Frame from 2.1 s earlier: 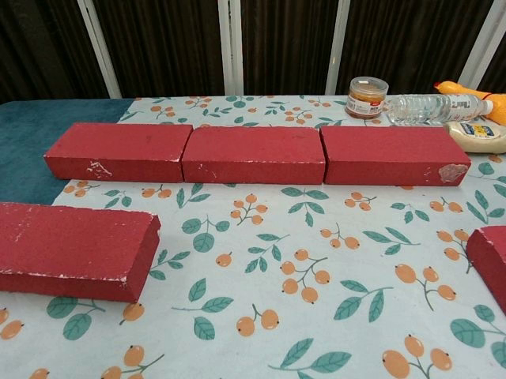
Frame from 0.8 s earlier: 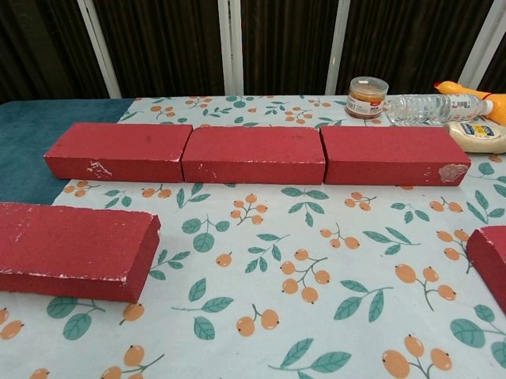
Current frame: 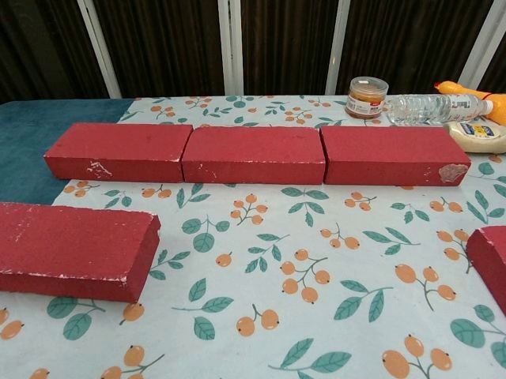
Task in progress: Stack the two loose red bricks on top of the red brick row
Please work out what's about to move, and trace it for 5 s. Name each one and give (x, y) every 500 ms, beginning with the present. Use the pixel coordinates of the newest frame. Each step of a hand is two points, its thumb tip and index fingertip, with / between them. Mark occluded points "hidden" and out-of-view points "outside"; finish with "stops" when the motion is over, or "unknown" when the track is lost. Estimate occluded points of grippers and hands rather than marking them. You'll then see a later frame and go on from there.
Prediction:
red brick: (490, 261) (490, 258) (490, 258) (490, 256) (488, 252) (481, 216) (461, 133) (401, 89) (338, 96) (309, 111) (305, 121)
right robot hand: outside outside outside outside outside outside outside (414, 109)/(375, 60) (333, 113)/(310, 76) (305, 125)/(286, 90) (302, 135)/(286, 99)

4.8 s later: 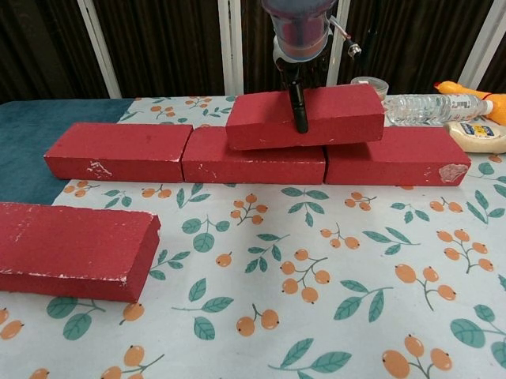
red brick: (305, 117) (305, 125) (310, 127) (313, 129) stops
right robot hand: (303, 131)/(285, 96) (303, 138)/(288, 103) (308, 140)/(293, 105) (312, 142)/(297, 107) (314, 144)/(297, 108) (314, 144)/(296, 107) (315, 145)/(296, 105) (312, 138)/(293, 96) (311, 108)/(279, 60) outside outside

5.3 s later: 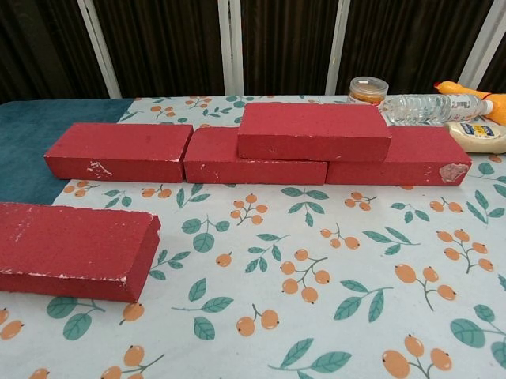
red brick: (71, 251) (71, 251) (71, 251) (71, 251) (71, 250) (71, 247) (75, 227) (91, 150) (118, 87) (130, 99) (134, 109)
left robot hand: outside (0, 246)/(53, 163) (4, 270)/(75, 187) (13, 280)/(86, 200) (18, 281)/(91, 203) (19, 277)/(92, 202) (27, 255)/(96, 185) (58, 174)/(116, 113) (94, 102)/(143, 58) (109, 112)/(158, 71) (115, 122)/(160, 81)

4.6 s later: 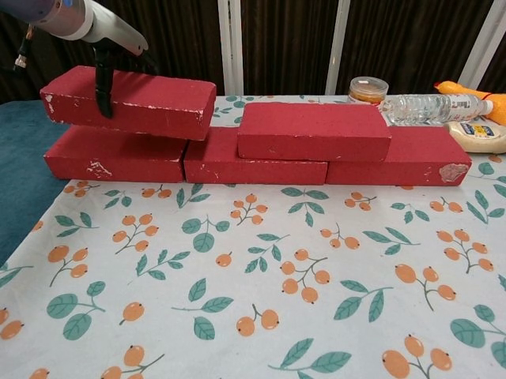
red brick: (129, 103) (136, 110) (145, 117) (154, 121) (161, 123) (166, 123) (168, 124) (167, 126) stops
left robot hand: (108, 116)/(157, 76) (116, 124)/(160, 82) (127, 131)/(168, 88) (137, 135)/(177, 93) (145, 138)/(183, 94) (150, 138)/(187, 94) (152, 140)/(189, 95) (152, 143)/(188, 98) stops

